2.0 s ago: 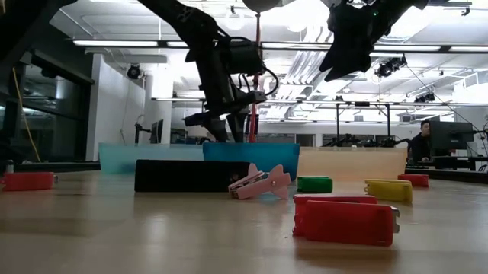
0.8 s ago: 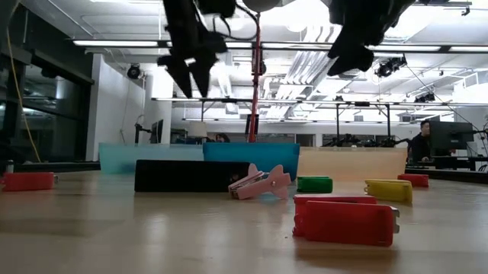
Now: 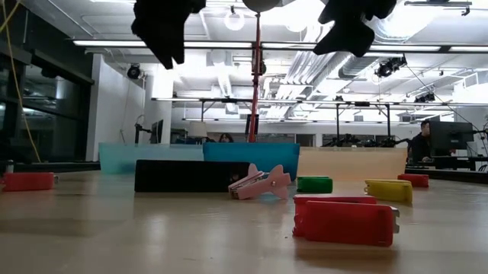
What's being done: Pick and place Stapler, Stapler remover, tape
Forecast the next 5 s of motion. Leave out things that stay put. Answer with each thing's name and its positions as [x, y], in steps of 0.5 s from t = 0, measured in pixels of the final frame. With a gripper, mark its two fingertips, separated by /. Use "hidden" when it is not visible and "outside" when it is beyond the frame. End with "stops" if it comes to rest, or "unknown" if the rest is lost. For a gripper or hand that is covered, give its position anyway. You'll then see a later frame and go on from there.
pink staple remover: [260, 183] [260, 183] [260, 183] [260, 183] [261, 183] [262, 183] [260, 181] [265, 116] [259, 110] [250, 121] [245, 128]
robot's left gripper: [170, 68]/[181, 64] [198, 82]/[209, 65] [216, 119]/[228, 109] [226, 166]/[241, 170] [240, 186]/[260, 193] [252, 192]/[275, 196] [258, 194]/[265, 196] [270, 119]/[276, 119] [252, 121]/[257, 121] [242, 131]/[246, 130] [242, 131]/[243, 131]
robot's right gripper: [320, 24]/[315, 51] [316, 26]/[316, 52] [313, 32]/[315, 55] [313, 33]/[315, 55] [316, 36]/[318, 58] [319, 40]/[320, 60] [321, 44]/[322, 63] [322, 49]/[323, 65] [340, 50]/[342, 63] [354, 49]/[355, 59] [356, 55]/[356, 63]

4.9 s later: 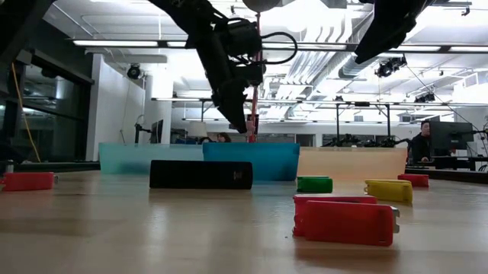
large black stapler: [201, 174] [201, 174] [201, 174] [201, 174] [201, 174] [201, 174] [201, 174] [201, 174] [201, 174] [201, 174] [225, 145]
robot's left gripper: [242, 131]/[243, 131] [241, 131]/[243, 131] [238, 132]/[242, 132] [225, 125]/[229, 121] [200, 111]/[200, 105] [166, 110]/[163, 101] [165, 130]/[161, 123] [180, 143]/[175, 132] [182, 174]/[178, 174] [177, 184]/[175, 185] [197, 165]/[195, 163]
robot's right gripper: [356, 55]/[356, 62] [356, 54]/[356, 63] [357, 52]/[357, 63] [360, 52]/[360, 64] [365, 56]/[365, 68] [366, 56]/[366, 68] [367, 56]/[367, 68] [367, 57]/[366, 69] [367, 56]/[366, 69] [365, 61]/[364, 72] [357, 54]/[354, 68]

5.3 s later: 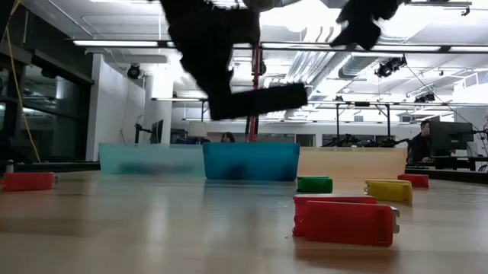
large black stapler: [258, 101] [269, 71] [270, 67] [269, 67] [273, 73] [284, 87] [295, 100] [310, 108] [326, 115] [325, 131] [325, 146]
robot's left gripper: [233, 119]/[232, 116] [248, 77]/[251, 77] [246, 78]/[249, 78] [247, 77]/[250, 77] [247, 77]/[249, 77] [246, 78]/[249, 77] [229, 81]/[232, 86] [215, 84]/[216, 91] [202, 95]/[205, 100] [192, 104]/[192, 111] [188, 116]/[189, 116]
robot's right gripper: [334, 24]/[330, 45] [327, 22]/[318, 38] [296, 57]/[289, 59] [284, 65]/[280, 67] [283, 65]/[281, 67] [285, 66]/[283, 69] [307, 95]/[307, 97] [330, 106]/[331, 106] [329, 110]/[337, 112] [314, 129]/[325, 132] [307, 145]/[318, 148]

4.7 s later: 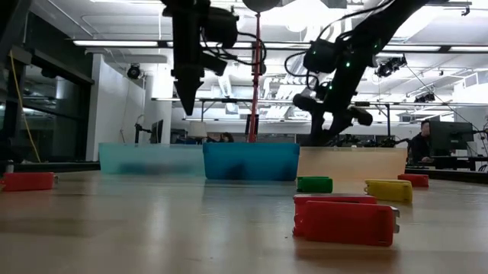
large black stapler: [324, 139] [326, 152] [327, 158] hidden hidden hidden hidden hidden hidden hidden hidden
robot's left gripper: [188, 111]/[189, 114] [187, 118]/[188, 117] [185, 120]/[187, 118] [184, 121]/[187, 118] [185, 116]/[188, 111] [175, 94]/[183, 85] [137, 110]/[149, 104] [90, 120]/[104, 118] [46, 134]/[68, 131] [25, 154]/[46, 151] [6, 183]/[23, 186]
robot's right gripper: [313, 137]/[324, 139] [307, 151]/[318, 153] [300, 155]/[311, 159] [294, 154]/[314, 163] [301, 134]/[319, 142] [315, 93]/[331, 102] [337, 63]/[349, 73] [344, 60]/[353, 69] [346, 59]/[354, 69] stops

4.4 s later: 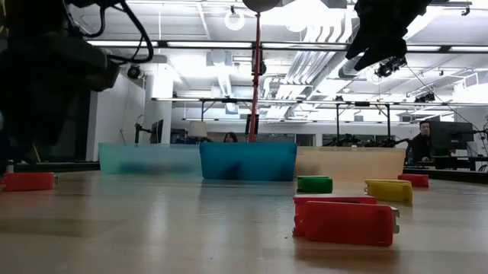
small red stapler: [29, 181] [29, 181] [29, 181] [28, 181] [49, 168] [152, 108] [212, 66] [238, 48] [240, 47] [243, 45] [245, 43]
robot's left gripper: [30, 147]/[53, 143] [9, 179]/[28, 181] [9, 187]/[21, 190] [12, 188]/[17, 190] [23, 187]/[26, 187] [160, 107]/[162, 105] [223, 67]/[226, 63] [243, 53]/[245, 49] stops
robot's right gripper: [346, 59]/[354, 69] [347, 59]/[354, 69] [348, 59]/[355, 69] [348, 59]/[355, 69] [349, 58]/[354, 69] [344, 21]/[338, 43] [317, 4]/[305, 29] [282, 2]/[270, 27] [264, 15]/[253, 40] [258, 17]/[249, 41] [256, 23]/[247, 44]

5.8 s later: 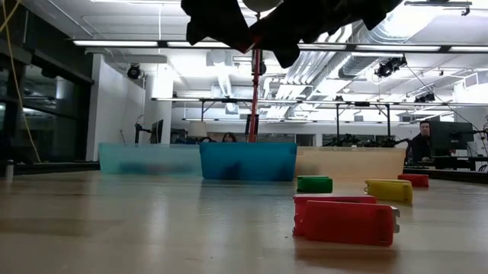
small red stapler: [247, 41] [248, 39] [249, 38] [248, 39] [251, 48] [269, 80] [288, 112] [304, 133] [326, 149] [334, 160] [333, 164]
robot's left gripper: [248, 50]/[251, 46] [249, 49]/[252, 45] [249, 49]/[252, 45] [247, 52]/[251, 45] [244, 54]/[249, 47] [238, 61]/[246, 47] [225, 69]/[233, 57] [224, 70]/[232, 60] stops
robot's right gripper: [253, 30]/[249, 40] [254, 27]/[251, 35] [255, 26]/[252, 33] [254, 27]/[252, 35] [255, 31]/[252, 38] [260, 50]/[258, 56] [282, 108]/[284, 111] [301, 127]/[304, 128] [329, 145]/[333, 145] [326, 157]/[328, 160] [325, 162]/[328, 164]

